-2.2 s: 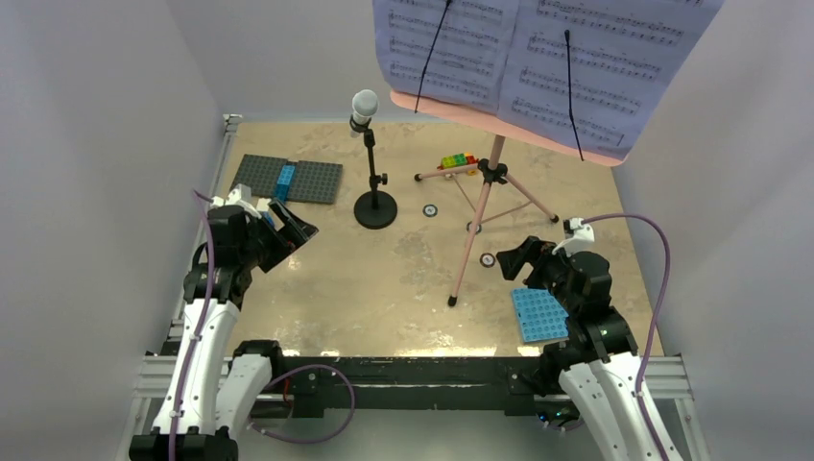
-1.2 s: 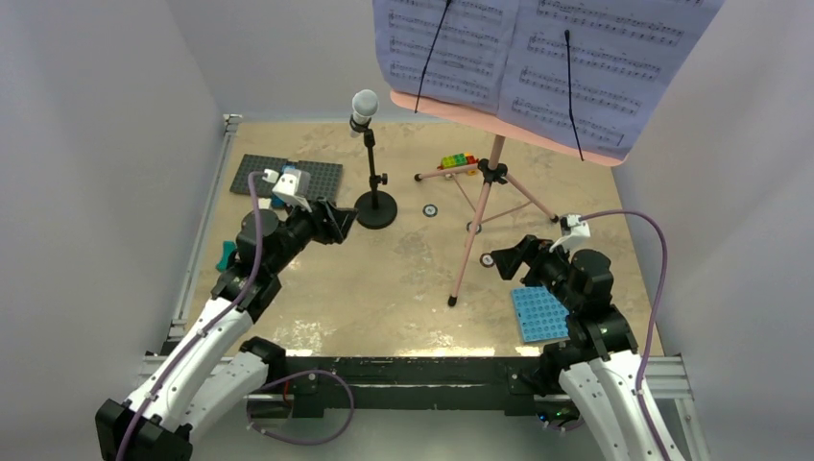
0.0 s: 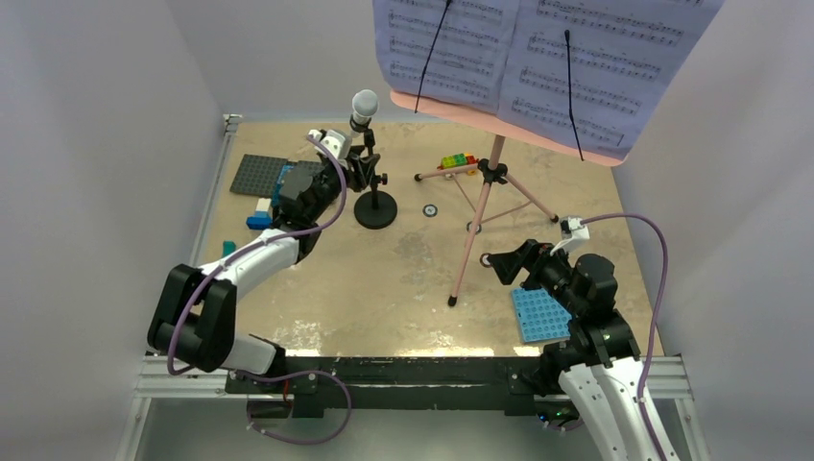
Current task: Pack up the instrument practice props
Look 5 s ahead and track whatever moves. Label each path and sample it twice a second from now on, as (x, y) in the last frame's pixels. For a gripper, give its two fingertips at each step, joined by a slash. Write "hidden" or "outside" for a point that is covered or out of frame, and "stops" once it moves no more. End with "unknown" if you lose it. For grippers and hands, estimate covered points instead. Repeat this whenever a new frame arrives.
white microphone: (362, 111) (362, 111) (362, 112) (356, 123) (356, 164) (395, 215) (397, 223) (391, 223) (388, 219) (389, 214) (394, 210)
black microphone stand: (374, 195) (374, 195) (374, 195) (372, 204) (382, 242) (400, 287) (402, 294) (401, 295) (401, 294) stops
robot's left gripper: (365, 147)/(378, 155) (364, 150)/(377, 156) (371, 151)/(375, 154) (368, 162)/(371, 163) (373, 201)/(376, 204) (403, 255)/(405, 258) (403, 263)/(405, 266) (401, 262)/(403, 266) (400, 259)/(402, 262) stops
robot's right gripper: (489, 255)/(515, 255) (489, 255)/(515, 255) (489, 255)/(515, 255) (489, 255)/(515, 255) (474, 270)/(494, 263) (457, 292)/(471, 278) (429, 302)/(442, 287) (410, 293)/(423, 280) (405, 288)/(414, 280) (405, 285)/(406, 285) (403, 281)/(404, 280)

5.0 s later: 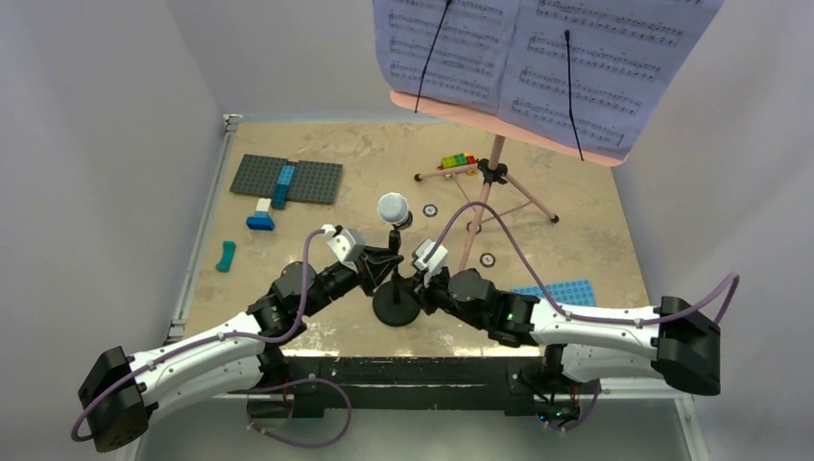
white microphone: (394, 210) (393, 206) (394, 208) (393, 211) (391, 214) (383, 220) (374, 227) (374, 227) (376, 225) (383, 220) (390, 216)
robot's right gripper: (404, 281)/(404, 280) (399, 277)/(400, 276) (400, 277)/(400, 277) (399, 298)/(427, 267) (414, 285)/(442, 269) (396, 291)/(411, 291) (392, 286)/(401, 292) (392, 285)/(396, 288) (393, 285)/(396, 287) (403, 283)/(406, 280) (399, 284)/(402, 281)

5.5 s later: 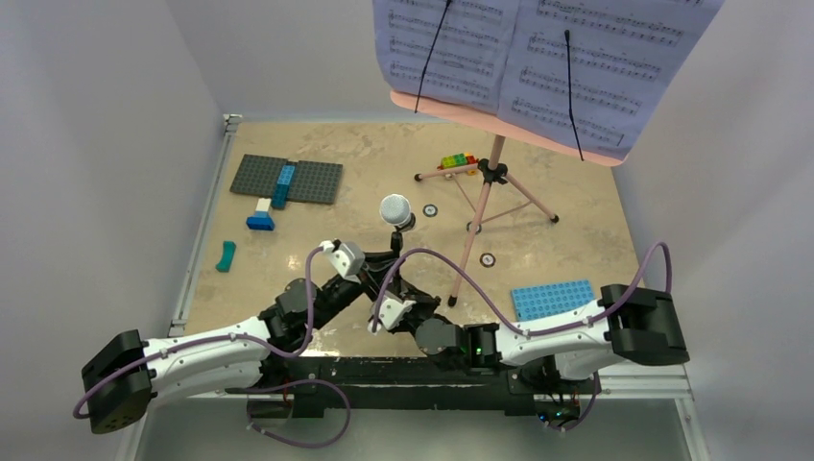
white microphone: (397, 211) (398, 216) (396, 219) (392, 226) (386, 231) (385, 235) (384, 238) (383, 241) (393, 245) (397, 246) (399, 246)
robot's left gripper: (402, 255)/(404, 258) (405, 259)/(407, 261) (403, 261)/(406, 263) (401, 263)/(404, 266) (399, 265)/(401, 268) (398, 267)/(401, 270) (396, 268)/(399, 271) (398, 269)/(401, 272) (401, 273)/(404, 275) (404, 275)/(407, 277) (396, 273)/(411, 287)
robot's right gripper: (399, 283)/(401, 280) (405, 302)/(421, 279) (419, 283)/(438, 269) (404, 301)/(416, 302) (403, 293)/(409, 301) (402, 292)/(407, 299) (398, 291)/(401, 295) (403, 293)/(408, 292) (403, 292)/(411, 285) (413, 291)/(430, 274) (431, 292)/(449, 277)

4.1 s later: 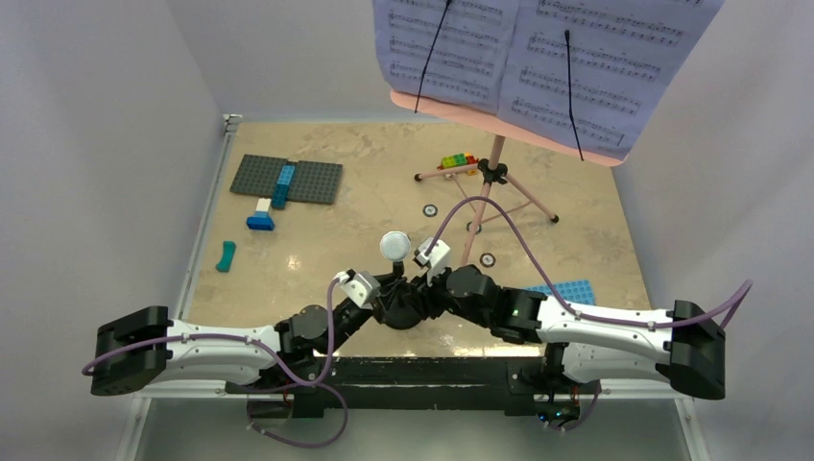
white microphone: (396, 246) (398, 246) (399, 245) (399, 243) (398, 241) (393, 248) (395, 256) (397, 262) (401, 265) (406, 266) (409, 266)
robot's left gripper: (403, 274)/(406, 276) (404, 275)/(407, 278) (393, 268)/(411, 286) (396, 251)/(415, 268) (402, 254)/(409, 260) (397, 264)/(405, 270) (400, 272)/(407, 278) (402, 276)/(409, 282) (404, 282)/(411, 289) (410, 282)/(416, 289) (412, 284)/(418, 291)
robot's right gripper: (404, 294)/(414, 283) (420, 290)/(438, 273) (433, 292)/(451, 276) (437, 292)/(457, 277) (440, 290)/(460, 276) (434, 297)/(454, 283) (419, 302)/(439, 286) (427, 297)/(446, 282) (423, 290)/(440, 271) (419, 287)/(436, 261) (414, 279)/(432, 253)

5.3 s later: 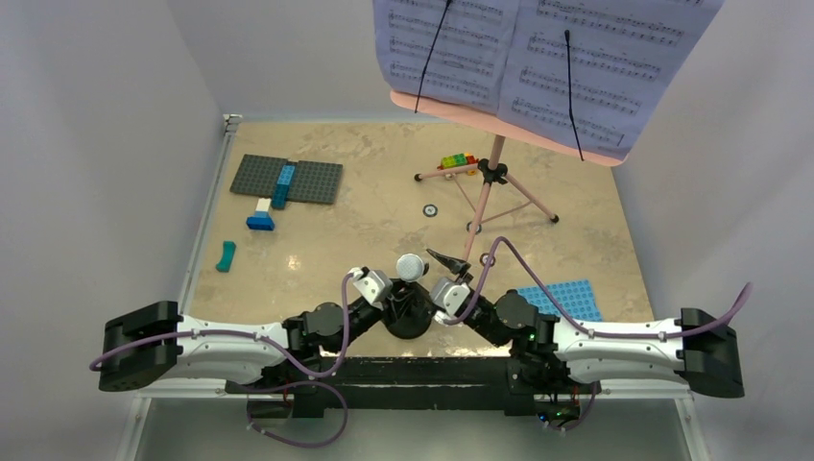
white microphone: (411, 267) (416, 269) (418, 264) (423, 262) (428, 262) (441, 251) (457, 238) (460, 243) (466, 250) (478, 256) (487, 263)
black microphone stand: (407, 311) (412, 313) (416, 313) (422, 313) (425, 314) (427, 315) (427, 317) stops
robot's left gripper: (413, 284)/(419, 291) (418, 287)/(424, 294) (422, 285)/(428, 292) (428, 284)/(434, 291) (430, 287)/(436, 293) (427, 290)/(434, 297) (425, 295)/(432, 301) (418, 296)/(432, 309) (399, 287)/(422, 310) (394, 310)/(410, 332) (410, 312)/(424, 336)
robot's right gripper: (408, 276)/(425, 250) (406, 269)/(417, 253) (410, 264)/(420, 251) (417, 261)/(428, 248) (421, 262)/(432, 249) (425, 260)/(436, 247) (448, 234)/(462, 223) (444, 243)/(457, 230) (448, 250)/(461, 237) (464, 256)/(476, 243) (470, 266)/(481, 253)

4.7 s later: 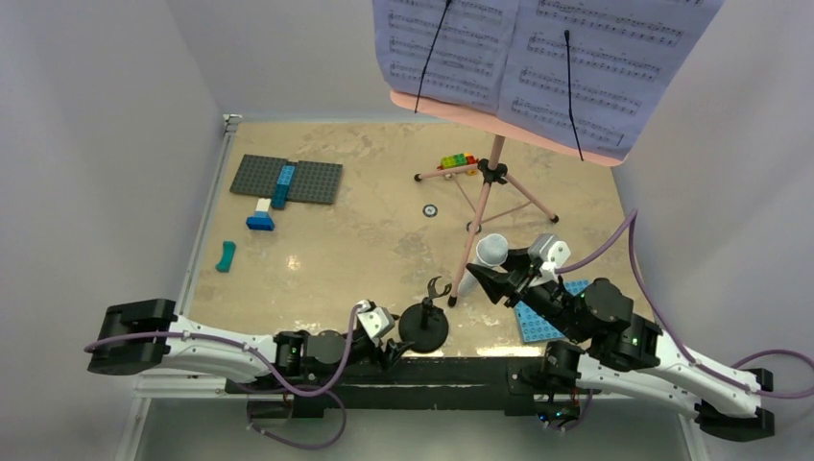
white microphone: (485, 260) (489, 266) (490, 267) (491, 267) (480, 271) (469, 275) (463, 276) (466, 277) (469, 279) (471, 280) (455, 286)
black microphone stand: (425, 322) (425, 322) (425, 322) (409, 311) (351, 269) (299, 230) (310, 210) (314, 212) (317, 215) stops
robot's left gripper: (400, 316)/(415, 340) (418, 306)/(432, 328) (433, 308)/(439, 318) (414, 295)/(420, 301) (328, 220)/(336, 221) (293, 209)/(301, 207) (302, 199)/(310, 198) (299, 207)/(306, 203) (307, 200)/(314, 197) (303, 221)/(322, 214) (309, 231)/(334, 222)
robot's right gripper: (468, 261)/(479, 248) (473, 267)/(484, 255) (475, 268)/(486, 256) (474, 268)/(485, 256) (467, 272)/(478, 259) (451, 277)/(461, 263) (447, 278)/(456, 264) (448, 279)/(457, 265) (453, 281)/(462, 266) (455, 283)/(463, 269) (444, 286)/(453, 272)

